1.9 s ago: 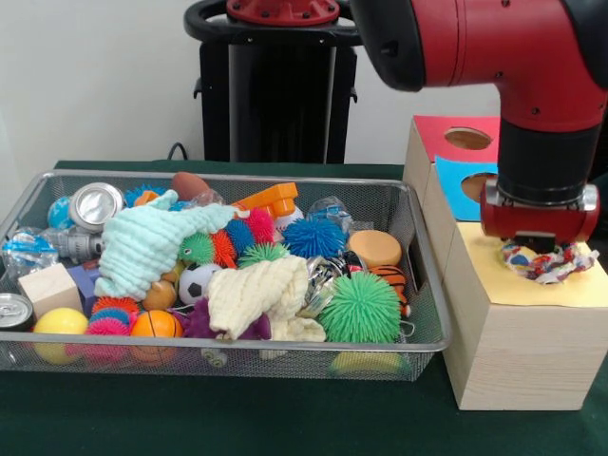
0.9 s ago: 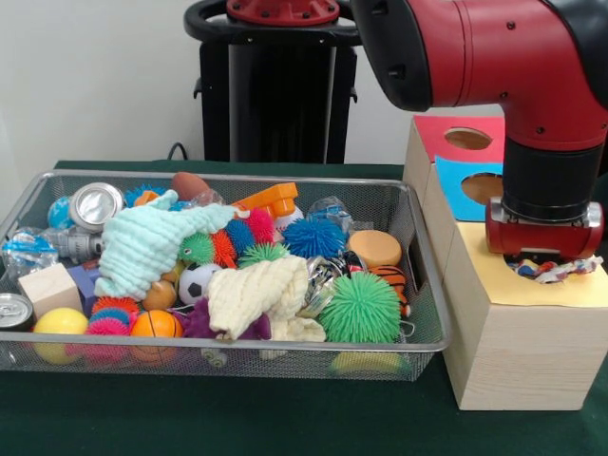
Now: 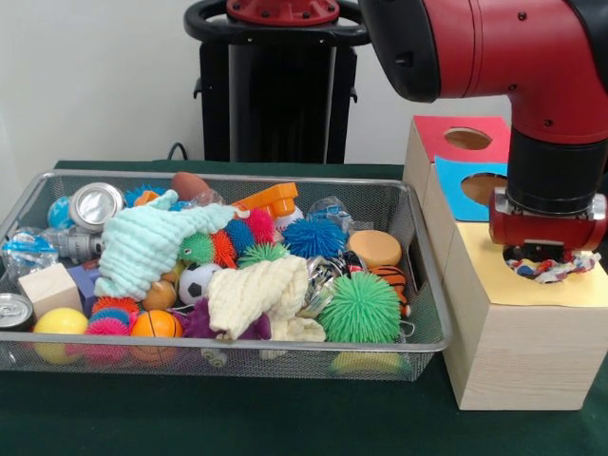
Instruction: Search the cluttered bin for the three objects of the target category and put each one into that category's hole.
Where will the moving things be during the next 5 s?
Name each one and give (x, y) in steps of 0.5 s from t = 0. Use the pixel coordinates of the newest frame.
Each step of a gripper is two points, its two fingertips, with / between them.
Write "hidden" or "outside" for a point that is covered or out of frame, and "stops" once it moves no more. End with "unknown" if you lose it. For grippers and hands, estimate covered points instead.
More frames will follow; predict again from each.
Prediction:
crumpled polka-dot paper: (550, 263) (549, 258) (548, 248) (547, 239) stops
gripper: (529, 294)/(529, 294) (530, 287)/(530, 287) (535, 266)/(535, 266) (550, 243)/(550, 243) (560, 244)/(560, 244) (554, 245)/(554, 245) (548, 234)/(548, 234) (562, 194)/(562, 194) (590, 141)/(590, 141) (587, 133)/(587, 133) (555, 143)/(555, 143)

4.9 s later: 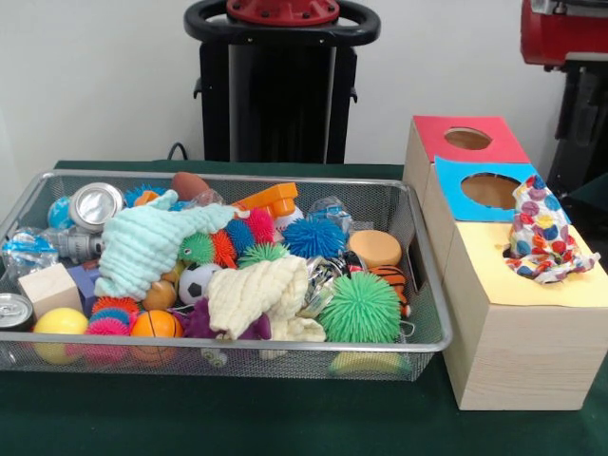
gripper: (562, 140)/(562, 140) (537, 156)/(537, 156) (531, 171)/(531, 171) (526, 180)/(526, 180) (521, 187)/(521, 187) (510, 211)/(510, 211) (498, 239)/(498, 239) (503, 232)/(503, 232) (525, 202)/(525, 202) (542, 169)/(542, 169) (512, 143)/(512, 143)

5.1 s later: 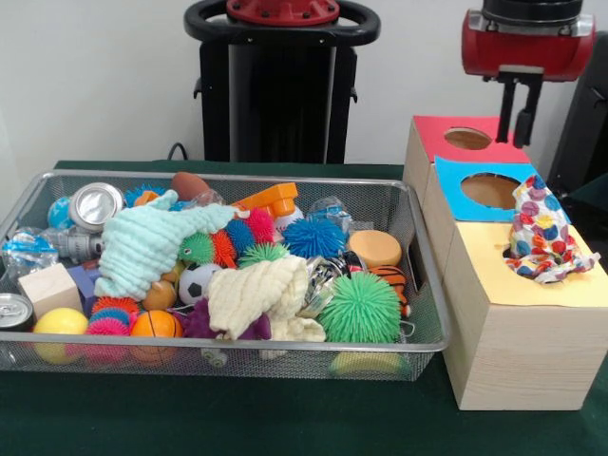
gripper: (508, 143)/(508, 143) (482, 143)/(482, 143) (468, 140)/(468, 140) (461, 139)/(461, 139) (466, 132)/(466, 132) (481, 119)/(481, 119) (496, 121)/(496, 121) (496, 145)/(496, 145) (497, 160)/(497, 160) (525, 158)/(525, 158) (546, 175)/(546, 175)

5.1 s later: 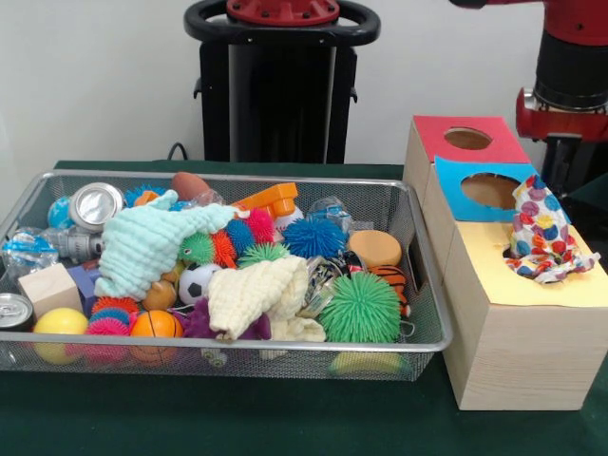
crumpled polka-dot paper: (547, 235) (547, 235) (547, 235) (547, 235) (548, 235) (548, 236) (546, 237) (539, 243) (534, 255) (541, 259) (556, 272)
gripper: (546, 183)/(546, 183) (551, 195)/(551, 195) (543, 205)/(543, 205) (538, 213)/(538, 213) (546, 221)/(546, 221) (546, 222)/(546, 222) (546, 222)/(546, 222) (532, 232)/(532, 232) (510, 244)/(510, 244) (519, 263)/(519, 263) (542, 314)/(542, 314)

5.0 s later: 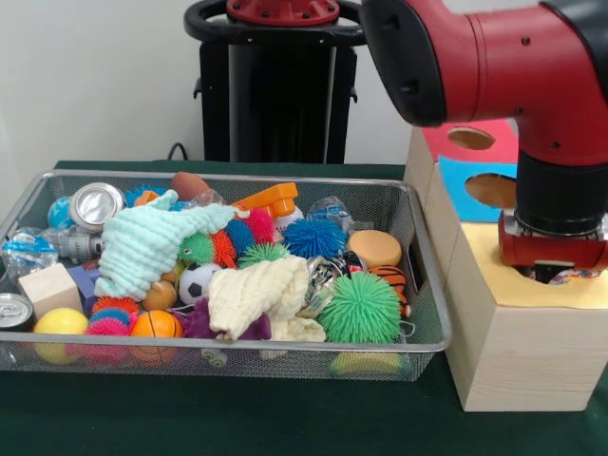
gripper: (542, 311)/(542, 311) (539, 316)/(539, 316) (531, 314)/(531, 314) (509, 295)/(509, 295) (514, 263)/(514, 263) (520, 242)/(520, 242) (526, 233)/(526, 233) (532, 238)/(532, 238) (493, 248)/(493, 248) (453, 250)/(453, 250) (429, 263)/(429, 263)

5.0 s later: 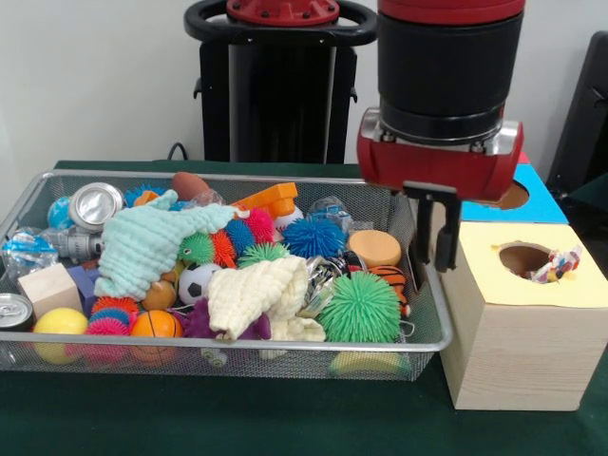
crumpled polka-dot paper: (556, 266) (556, 266) (556, 266) (556, 266) (556, 266) (556, 266) (556, 266) (555, 267) (550, 270) (544, 275) (542, 276)
gripper: (427, 264)/(427, 264) (420, 271)/(420, 271) (434, 263)/(434, 263) (483, 246)/(483, 246) (525, 239)/(525, 239) (538, 239)/(538, 239) (538, 246)/(538, 246) (543, 250)/(543, 250) (546, 261)/(546, 261) (546, 276)/(546, 276) (546, 278)/(546, 278)

